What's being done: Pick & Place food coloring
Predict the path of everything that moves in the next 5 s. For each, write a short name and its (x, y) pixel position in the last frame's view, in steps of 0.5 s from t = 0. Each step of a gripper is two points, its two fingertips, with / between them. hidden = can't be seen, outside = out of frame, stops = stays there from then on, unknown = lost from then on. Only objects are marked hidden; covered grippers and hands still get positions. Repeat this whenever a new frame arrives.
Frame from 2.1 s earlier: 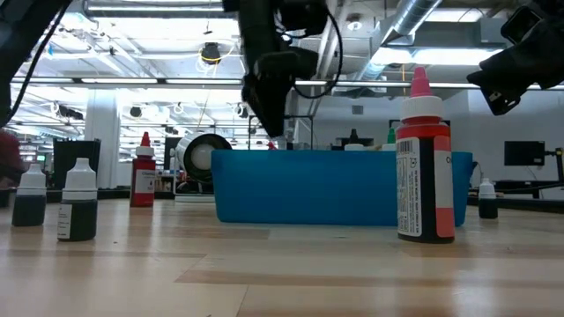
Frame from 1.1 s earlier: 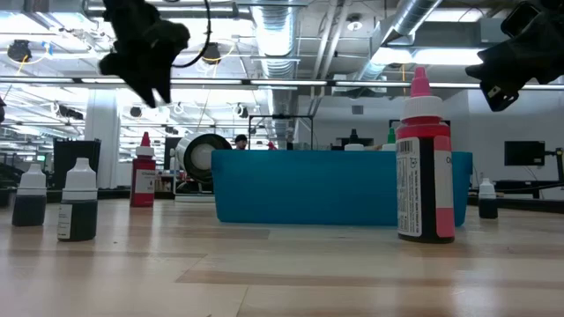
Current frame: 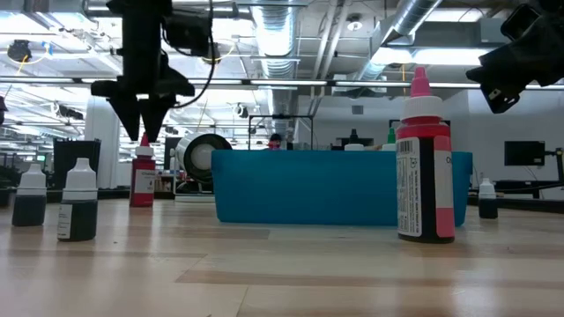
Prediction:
red food coloring bottle: (144, 174) (120, 175) (115, 184) (110, 194) (109, 195) (109, 195) (110, 195) (111, 195) (107, 195) (104, 195) (119, 184)
robot's left gripper: (135, 142)/(150, 144) (141, 153)/(156, 154) (116, 149)/(125, 152) (106, 146)/(95, 144) (96, 166)/(76, 165) (102, 176)/(83, 178) (119, 181)/(99, 184) (130, 184)/(111, 186) (134, 190)/(114, 192) (124, 207)/(105, 209) (121, 207)/(109, 209)

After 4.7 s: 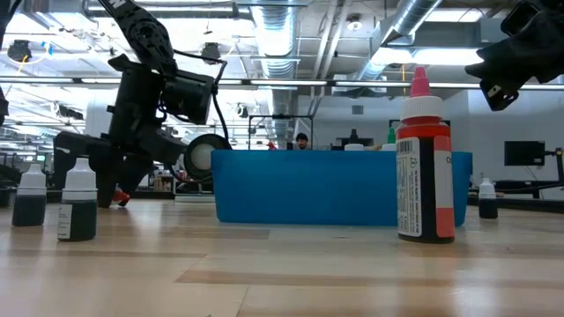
red food coloring bottle: (102, 195) (130, 176) (158, 158) (194, 109) (247, 55) (288, 34) (305, 42) (303, 64) (298, 86) (302, 104) (305, 122)
robot's left gripper: (122, 207)/(108, 209) (131, 203)/(120, 205) (185, 166)/(179, 167) (224, 101)/(222, 99) (277, 39)/(276, 32) outside (320, 17)/(323, 5) (311, 39)/(315, 29) (301, 59)/(305, 50) (297, 67)/(301, 58) (313, 98)/(318, 90)
robot's right gripper: (475, 60)/(466, 71) (475, 60)/(466, 71) (475, 60)/(466, 71) (472, 56)/(467, 71) (447, 58)/(446, 71) (446, 49)/(445, 62) (446, 52)/(445, 65) (447, 61)/(446, 73) (448, 74)/(448, 85) (456, 94)/(453, 100) (455, 91)/(452, 96)

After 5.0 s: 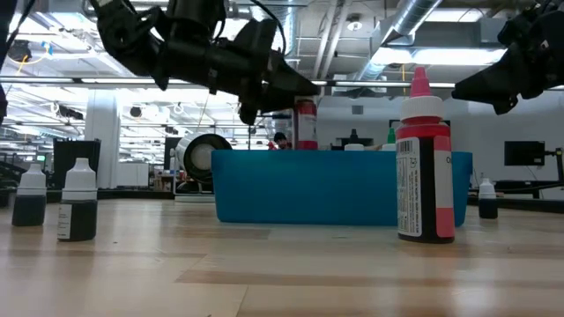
red food coloring bottle: (305, 122) (316, 153) (319, 158) (317, 161) (318, 166) (323, 171) stops
robot's left gripper: (313, 98)/(318, 90) (324, 124)/(330, 118) (327, 127)/(333, 123) (325, 130)/(331, 126) (324, 133)/(331, 130) (334, 139)/(341, 136) (331, 146)/(339, 143) (329, 143)/(341, 140) (328, 137)/(340, 133) (319, 70)/(330, 63) (285, 37)/(293, 26)

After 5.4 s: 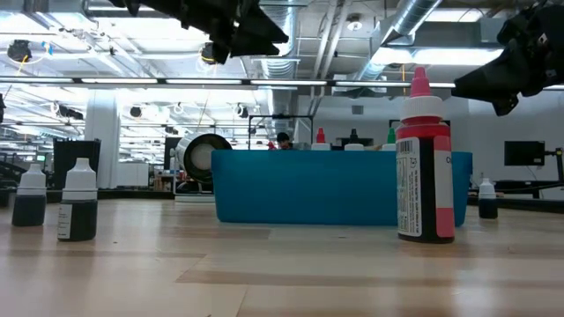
robot's left gripper: (279, 50)/(287, 40) (275, 57)/(280, 44) (228, 46)/(227, 29) (185, 50)/(180, 33) (164, 58)/(158, 42) (156, 51)/(150, 36) stops
robot's right gripper: (454, 87)/(451, 93) (453, 80)/(450, 87) (457, 53)/(452, 60) (447, 16)/(443, 21) outside outside outside outside outside outside outside

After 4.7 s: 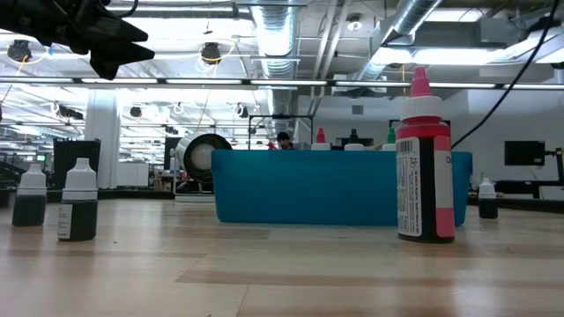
orange food coloring bottle: hidden hidden hidden hidden hidden hidden hidden hidden (465, 45) (376, 32) (325, 20)
robot's right gripper: outside outside outside outside outside outside outside outside/(562, 32) (471, 10)/(469, 15) outside/(388, 2) outside

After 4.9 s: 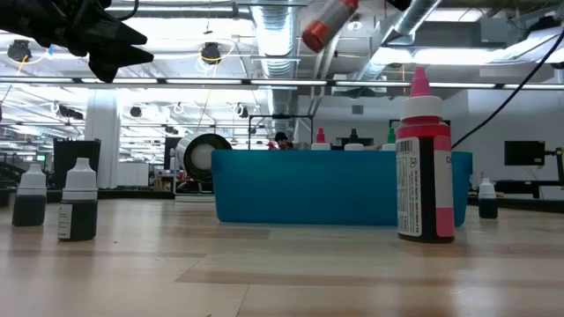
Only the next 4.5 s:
orange food coloring bottle: (333, 14) (294, 46) (288, 94) (295, 123) (297, 135) (294, 139) (293, 147) (297, 163) (297, 169) (300, 174)
robot's left gripper: (154, 57)/(148, 42) (153, 60)/(147, 45) (152, 62)/(146, 47) (151, 50)/(140, 34) (154, 76)/(142, 60) (152, 78)/(140, 62) (151, 83)/(139, 66) stops
robot's right gripper: outside (314, 17)/(314, 21) (294, 62)/(294, 64) (297, 90)/(298, 92) (296, 96)/(297, 97) (291, 94)/(292, 95) (296, 111)/(297, 112) (299, 127)/(300, 128) stops

